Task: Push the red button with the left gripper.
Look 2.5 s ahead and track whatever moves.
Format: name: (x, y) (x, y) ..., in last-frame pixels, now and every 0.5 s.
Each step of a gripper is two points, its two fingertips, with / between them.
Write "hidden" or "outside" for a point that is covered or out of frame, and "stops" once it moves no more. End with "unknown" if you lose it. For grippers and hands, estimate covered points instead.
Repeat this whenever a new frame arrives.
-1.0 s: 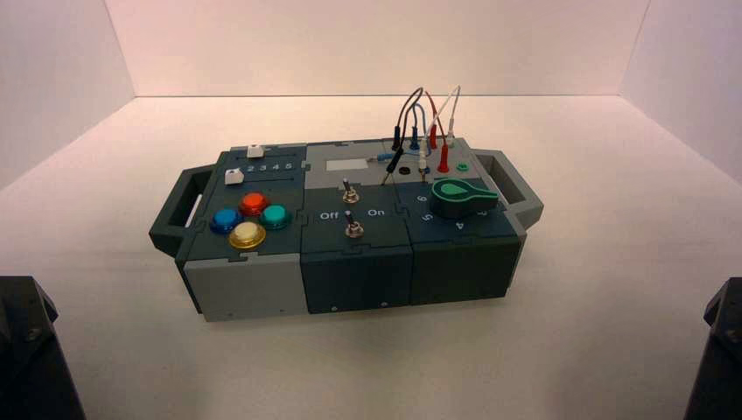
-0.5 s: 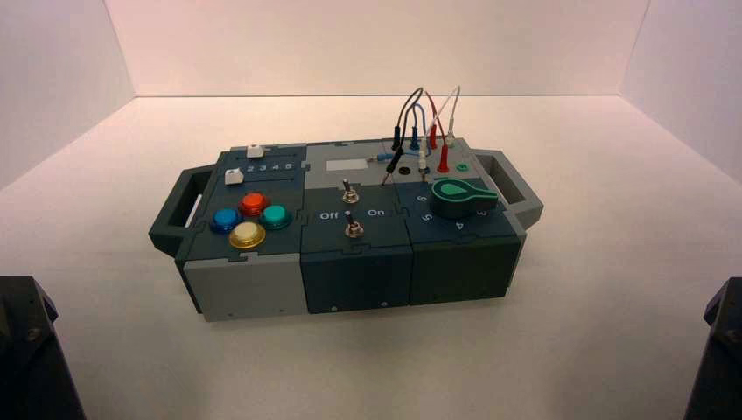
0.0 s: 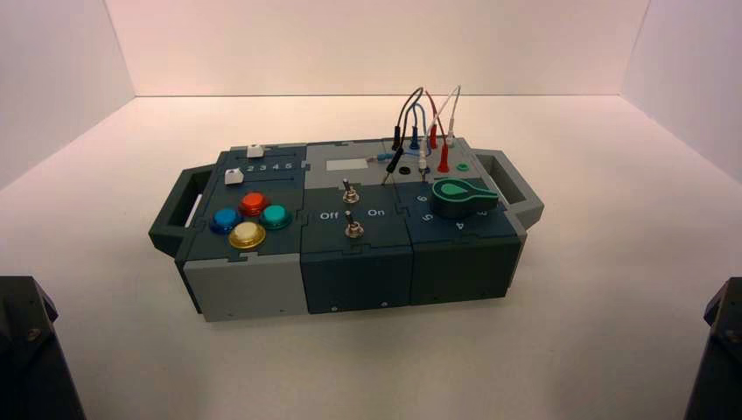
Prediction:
robot's left gripper: outside outside (215, 56)/(215, 56) (239, 123)/(239, 123) (249, 166)/(249, 166) (248, 184)/(248, 184)
robot's right gripper: outside (575, 11)/(576, 11) (531, 46)/(531, 46) (493, 53)/(493, 53) (492, 49)/(492, 49) (490, 44)/(491, 44)

